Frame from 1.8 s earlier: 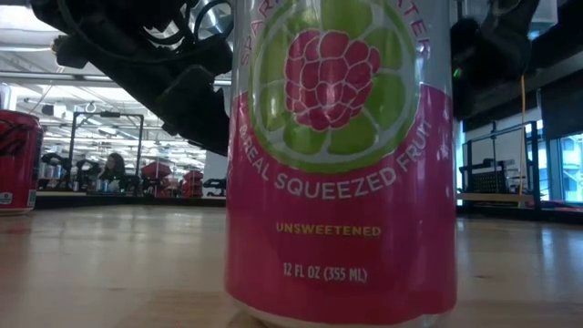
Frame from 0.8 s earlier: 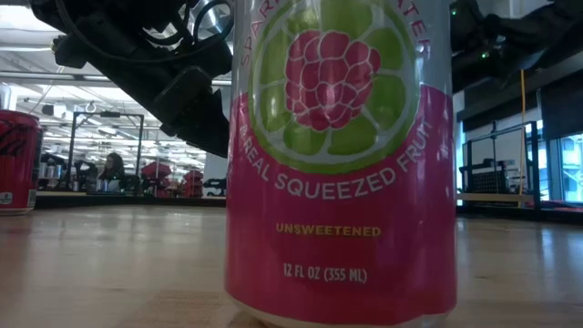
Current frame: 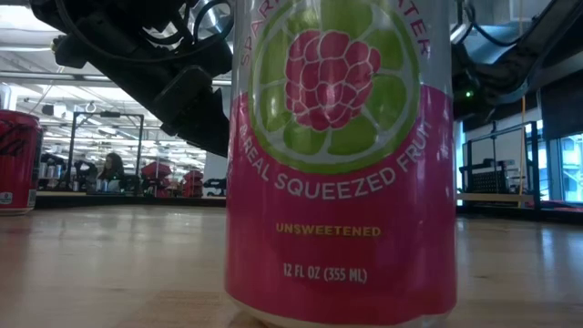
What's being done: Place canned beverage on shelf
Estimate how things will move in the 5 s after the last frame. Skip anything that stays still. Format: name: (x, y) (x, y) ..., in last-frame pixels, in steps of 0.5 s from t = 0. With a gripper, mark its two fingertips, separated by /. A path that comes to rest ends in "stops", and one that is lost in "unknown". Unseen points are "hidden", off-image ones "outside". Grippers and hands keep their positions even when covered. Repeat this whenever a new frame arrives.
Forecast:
robot's left gripper: (247, 160)/(254, 160) (247, 160)/(254, 160) (247, 160)/(254, 160) (251, 157)/(253, 155) (204, 89)/(210, 74) (106, 75)/(115, 69) (42, 98)/(53, 95) (9, 114)/(13, 113) (6, 131)/(6, 131) (18, 133)/(21, 132) (114, 101)/(122, 93)
robot's right gripper: (359, 137)/(366, 142) (356, 149)/(363, 153) (354, 132)/(363, 139) (369, 68)/(371, 81) (371, 31)/(359, 52) (369, 46)/(361, 63) (371, 53)/(362, 71) (363, 63)/(355, 79) (360, 61)/(353, 76) (360, 61)/(353, 77) (372, 63)/(358, 80)

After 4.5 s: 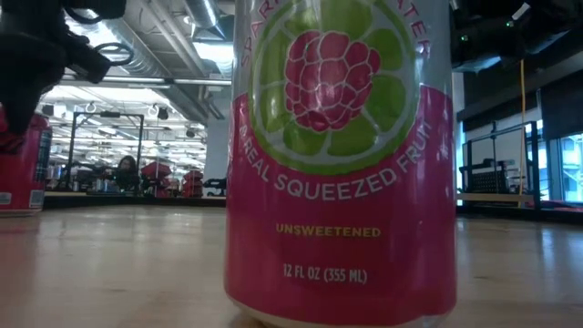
robot's left gripper: (15, 134)/(17, 134) (106, 102)/(114, 94) (220, 99)/(230, 90) (256, 141)/(269, 133) (258, 144)/(274, 133) (241, 89)/(248, 80) (205, 135)/(215, 138) (229, 150)/(241, 150) (229, 148)/(237, 146) stops
robot's right gripper: (360, 61)/(353, 76) (371, 59)/(357, 76) (367, 130)/(354, 134) (360, 147)/(349, 148) (360, 148)/(349, 148) (357, 138)/(345, 141) (305, 146)/(298, 152) (285, 156)/(289, 157) (305, 154)/(305, 154) (282, 94)/(282, 113) (248, 130)/(256, 143)

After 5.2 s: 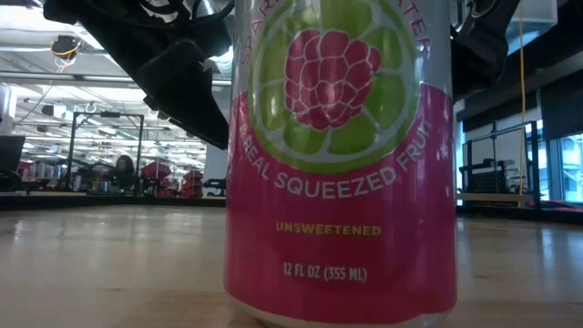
robot's left gripper: (229, 148)/(236, 148) (226, 146)/(227, 148) (228, 145)/(229, 148) (228, 144)/(229, 148) (229, 143)/(230, 147) (230, 143)/(231, 147) (230, 143)/(231, 147) (229, 143)/(231, 147) (245, 128)/(249, 122) (228, 122)/(206, 86) (200, 130)/(159, 77)
robot's right gripper: (247, 134)/(255, 145) (289, 100)/(289, 111) (363, 106)/(366, 110) (369, 125)/(375, 129) (368, 137)/(375, 140) (365, 140)/(374, 141) (363, 137)/(373, 138) (364, 123)/(373, 126) (398, 42)/(384, 67) outside/(431, 50) outside

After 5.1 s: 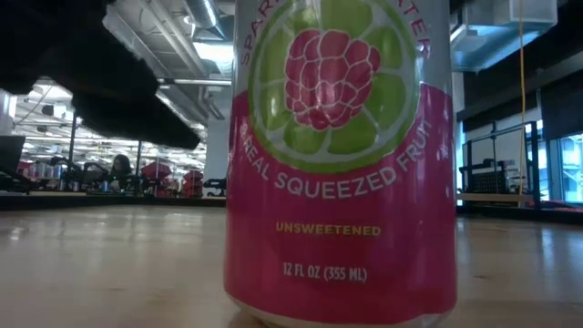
pink and white Spindrift can: (341, 146) (341, 146) (341, 146) (353, 133) (382, 100) (425, 86) (435, 125) (425, 132) (417, 141) (415, 151) (414, 160)
robot's left gripper: (197, 144)/(153, 94) (151, 166)/(65, 107) (144, 164)/(62, 99) (149, 163)/(75, 100) (126, 163)/outside (123, 162)/outside (187, 162)/(130, 129) (209, 163)/(141, 162) (219, 177)/(159, 200) (235, 204)/(179, 226) (227, 212)/(160, 233)
robot's right gripper: outside outside outside/(302, 5) outside/(296, 84) outside/(355, 15) (402, 64)/(394, 71) (432, 98)/(436, 103) (417, 118)/(427, 120) (407, 132)/(416, 137) (407, 147)/(411, 152) (406, 146)/(408, 152)

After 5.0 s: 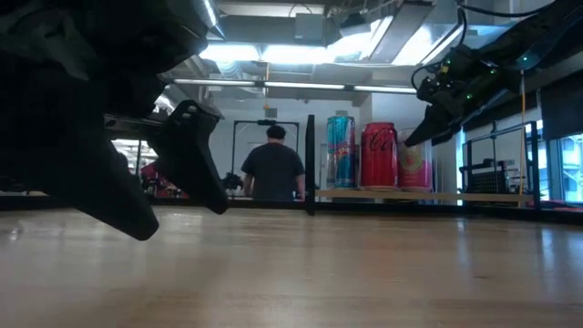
pink and white Spindrift can: hidden hidden hidden hidden hidden hidden hidden hidden hidden (570, 117) (565, 153)
robot's left gripper: (227, 212)/(160, 233) (230, 211)/(166, 231) (237, 209)/(179, 227) (303, 120)/(274, 89) (384, 8)/outside (379, 25)/outside (378, 26)/outside (378, 27)/outside (360, 43)/outside (314, 50)/outside (323, 58)/outside
robot's right gripper: (406, 146)/(408, 152) (401, 142)/(407, 149) (401, 88)/(409, 105) (456, 18)/(445, 64) outside outside outside outside outside outside/(549, 113) outside/(520, 103)

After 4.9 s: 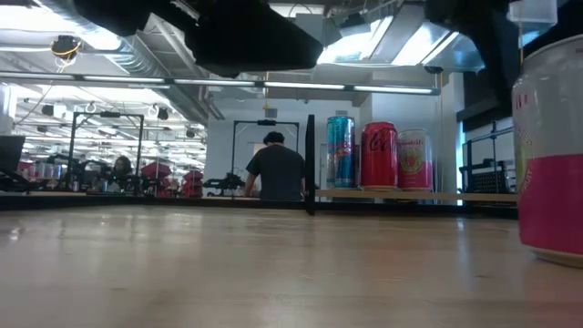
pink and white Spindrift can: (563, 153) (569, 153) (569, 153) (569, 153) (566, 153) (564, 152) (564, 152) (563, 152) (555, 150) (530, 132) (477, 93)
robot's left gripper: (320, 55)/outside (370, 74)/(383, 23) (398, 97)/(432, 63) (453, 139)/(508, 120) (479, 147)/(548, 126) (496, 153)/(570, 126) (411, 121)/(441, 93) (405, 127)/(433, 99) (405, 126)/(434, 93) (363, 145)/(344, 121) (291, 104)/(159, 6)
robot's right gripper: outside/(510, 119) outside outside outside outside outside outside outside/(560, 97) outside/(543, 121) (551, 55)/(512, 67) (474, 55)/(462, 59)

